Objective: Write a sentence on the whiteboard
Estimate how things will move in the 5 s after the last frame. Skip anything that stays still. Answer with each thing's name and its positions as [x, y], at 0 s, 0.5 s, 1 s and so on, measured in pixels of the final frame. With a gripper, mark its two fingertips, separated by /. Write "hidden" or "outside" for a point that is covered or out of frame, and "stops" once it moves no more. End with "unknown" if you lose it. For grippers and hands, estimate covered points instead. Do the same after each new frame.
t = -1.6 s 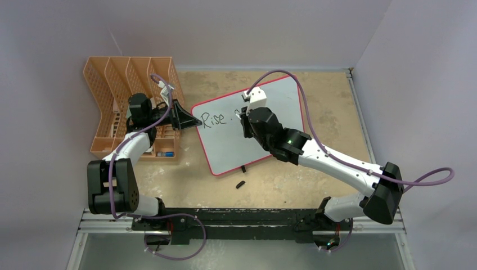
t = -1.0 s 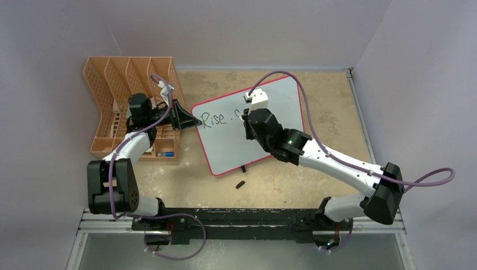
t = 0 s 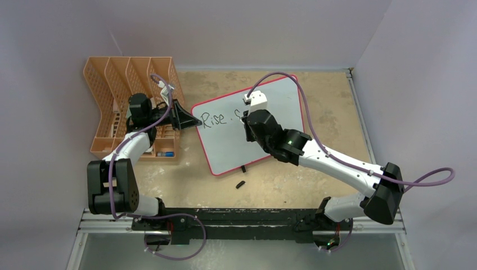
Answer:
white marker pen: [247, 126] [245, 126] [244, 124] [246, 119] [247, 114] [246, 113] [246, 113] [246, 115] [246, 117] [248, 120] [249, 124]
robot's right gripper: [246, 124]/[248, 124] [242, 126]/[244, 125] [245, 120]/[248, 120] [249, 114]/[251, 113] [247, 111]/[249, 111] [245, 111]/[247, 111] [245, 112]/[247, 111] [245, 113]/[247, 112] [246, 116]/[248, 116] [248, 120]/[250, 120] [248, 123]/[250, 123]

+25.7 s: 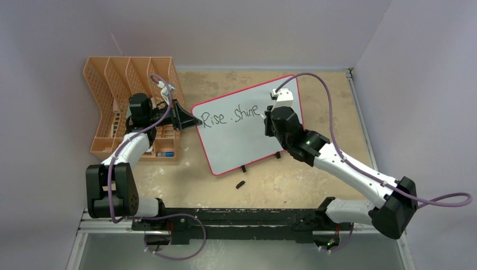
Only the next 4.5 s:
white marker pen: [268, 121] [269, 118] [274, 118] [278, 117] [275, 114] [274, 113] [274, 111] [275, 113] stops
robot's right gripper: [266, 119]/[268, 119] [269, 117]/[271, 116] [274, 117]/[277, 117] [276, 115]/[278, 115] [274, 113]/[276, 113] [272, 112]/[275, 112] [271, 110]/[274, 110] [274, 111]/[276, 111] [276, 113]/[278, 113] [278, 111]/[280, 111]

